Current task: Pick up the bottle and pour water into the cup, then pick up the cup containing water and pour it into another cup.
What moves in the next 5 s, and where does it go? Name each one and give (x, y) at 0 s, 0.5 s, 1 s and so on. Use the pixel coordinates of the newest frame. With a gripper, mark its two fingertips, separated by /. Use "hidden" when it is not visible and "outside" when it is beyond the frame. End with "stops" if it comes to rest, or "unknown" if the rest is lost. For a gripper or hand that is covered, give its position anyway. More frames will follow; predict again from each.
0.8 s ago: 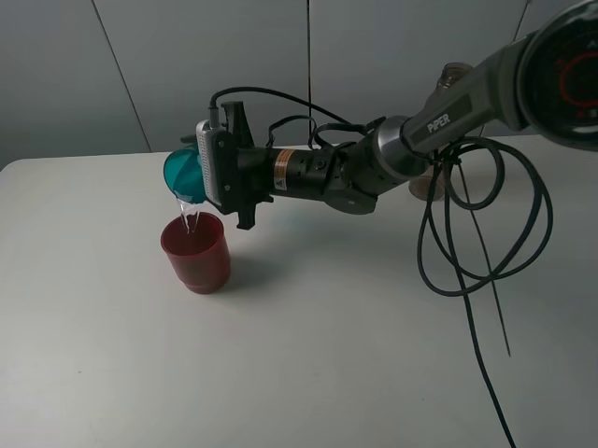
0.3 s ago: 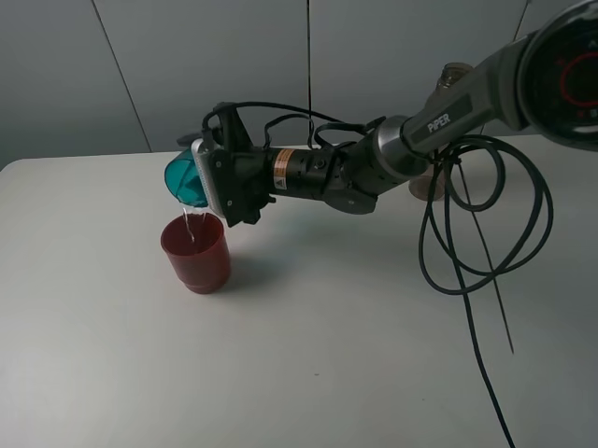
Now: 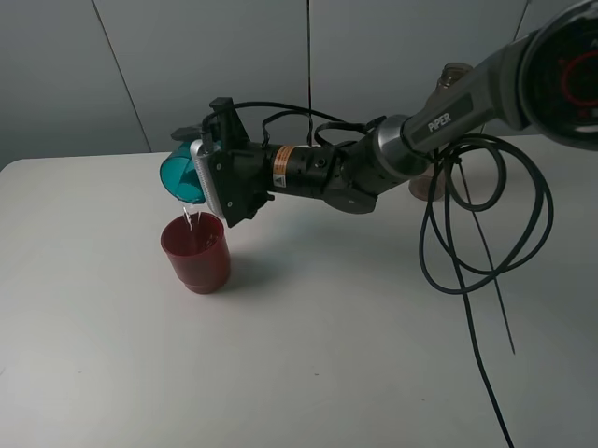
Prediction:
teal translucent cup: (188, 172) (190, 165) (190, 161) (189, 157) (209, 135) (251, 150) (293, 165) (294, 173) stops
black robot gripper: (171, 135)/(192, 193) (166, 136)/(199, 182) (163, 135)/(201, 176) (172, 125)/(191, 178) (210, 111)/(190, 164) (253, 133)/(228, 169) (296, 155)/(266, 175) (297, 162)/(268, 182) (303, 159)/(264, 192) outside outside

